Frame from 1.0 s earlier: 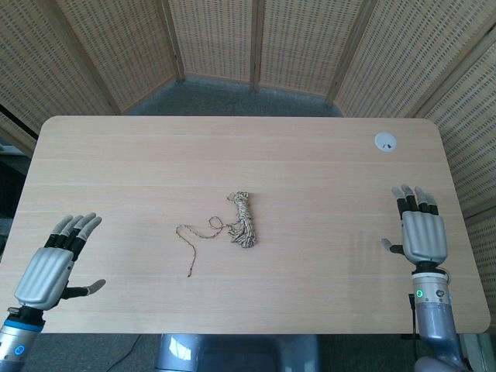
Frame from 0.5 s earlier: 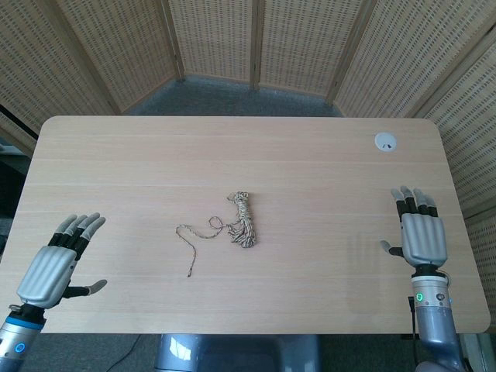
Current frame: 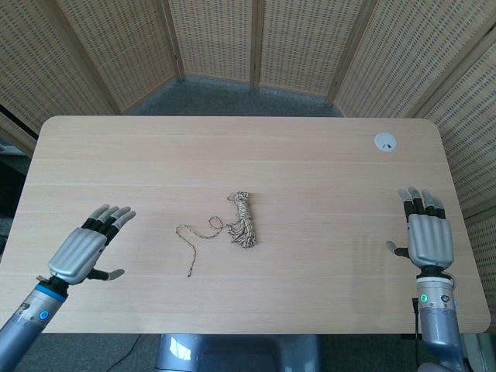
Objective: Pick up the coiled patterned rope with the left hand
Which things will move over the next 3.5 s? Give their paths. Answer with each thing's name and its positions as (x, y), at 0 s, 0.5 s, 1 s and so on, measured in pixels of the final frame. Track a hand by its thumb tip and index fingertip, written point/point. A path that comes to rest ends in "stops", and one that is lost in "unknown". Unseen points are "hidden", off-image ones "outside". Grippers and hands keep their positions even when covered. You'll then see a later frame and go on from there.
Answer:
coiled patterned rope: (237, 223) (237, 223) (237, 223) (237, 223) (237, 223) (230, 222) (217, 211) (211, 200)
left hand: (123, 271)/(135, 213) (166, 253)/(189, 203) (201, 247)/(230, 204) (222, 243)/(250, 208) (233, 235)/(254, 215) (230, 229)/(242, 215) (221, 217)/(230, 202) (215, 206)/(223, 188)
right hand: (387, 242)/(401, 190) (401, 243)/(419, 192) (416, 246)/(438, 194) (431, 249)/(459, 198) (445, 252)/(479, 202) (445, 251)/(481, 201) (436, 250)/(469, 200) (426, 250)/(456, 199)

